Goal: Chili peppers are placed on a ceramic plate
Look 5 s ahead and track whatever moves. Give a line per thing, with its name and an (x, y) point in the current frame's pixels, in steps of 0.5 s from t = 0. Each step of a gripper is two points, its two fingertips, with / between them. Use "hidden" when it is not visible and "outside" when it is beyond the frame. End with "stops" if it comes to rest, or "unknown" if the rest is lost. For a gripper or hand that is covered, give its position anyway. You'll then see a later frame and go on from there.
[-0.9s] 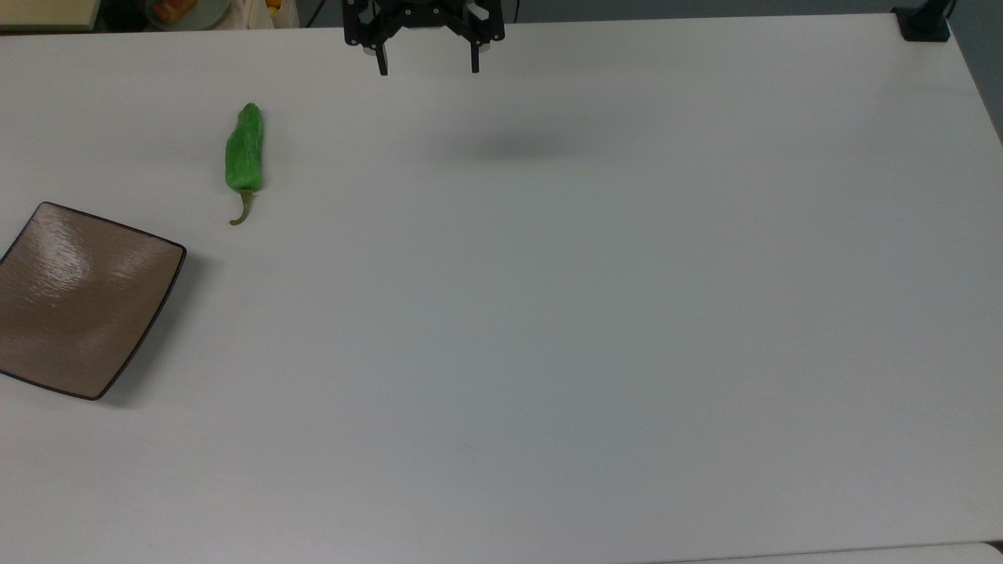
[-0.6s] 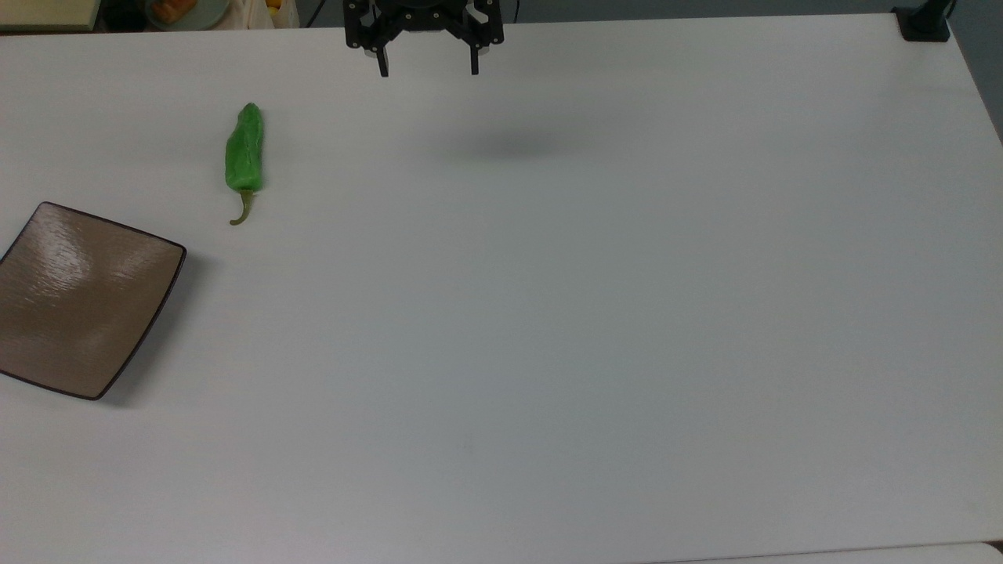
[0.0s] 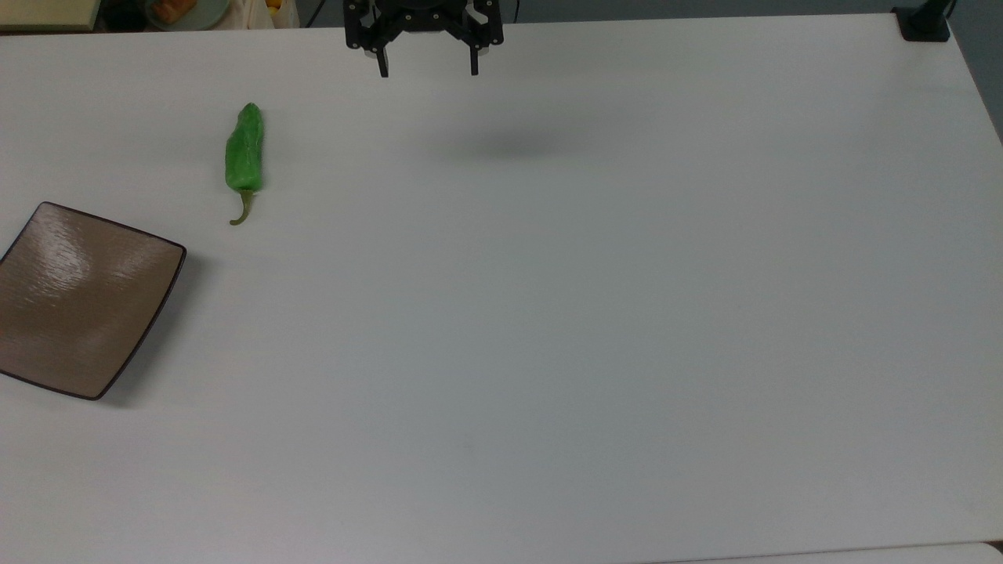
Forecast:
green chili pepper: (244, 157) (244, 157) (244, 157) (244, 157) (244, 157) (244, 157) (244, 157) (239, 153) (227, 157) (200, 171) (162, 203)
gripper: (389, 71)/(470, 69) (384, 71)/(466, 70) (347, 96)/(427, 99) (279, 114)/(357, 120) (237, 128)/(312, 136) (223, 143)/(292, 151) (215, 158)/(279, 166) (231, 165)/(248, 166) (227, 170)/(235, 171) (206, 193)/(215, 194) (179, 229)/(190, 232)

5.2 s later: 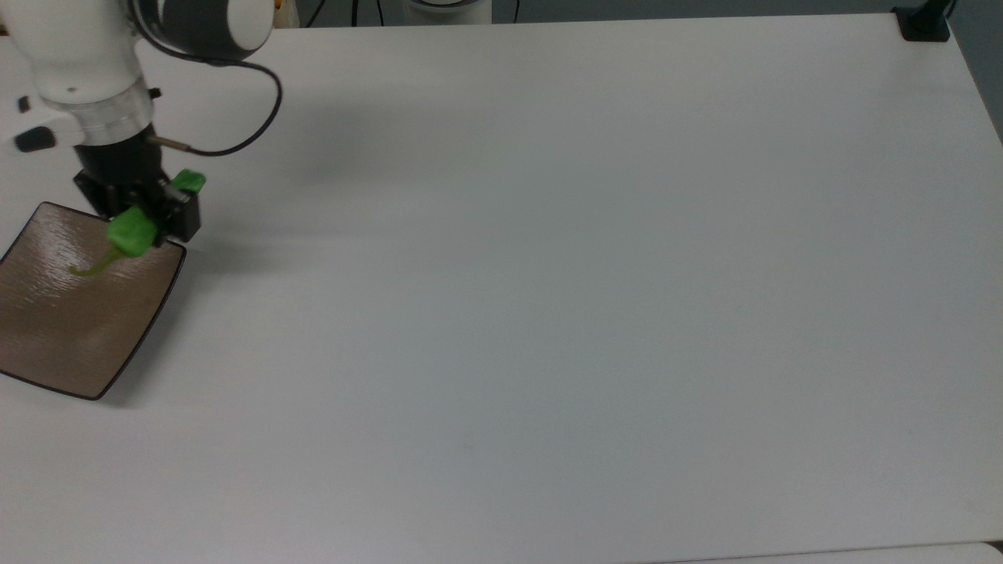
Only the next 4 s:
green chili pepper: (147, 218) (80, 249) (106, 302) stops
gripper: (152, 245)/(163, 248) (66, 270)/(78, 277) (46, 254)/(93, 284) (86, 254)/(135, 280) (176, 206)/(234, 223) (257, 156)/(324, 169) (317, 96)/(392, 106) (373, 81)/(453, 86) (392, 83)/(472, 86)

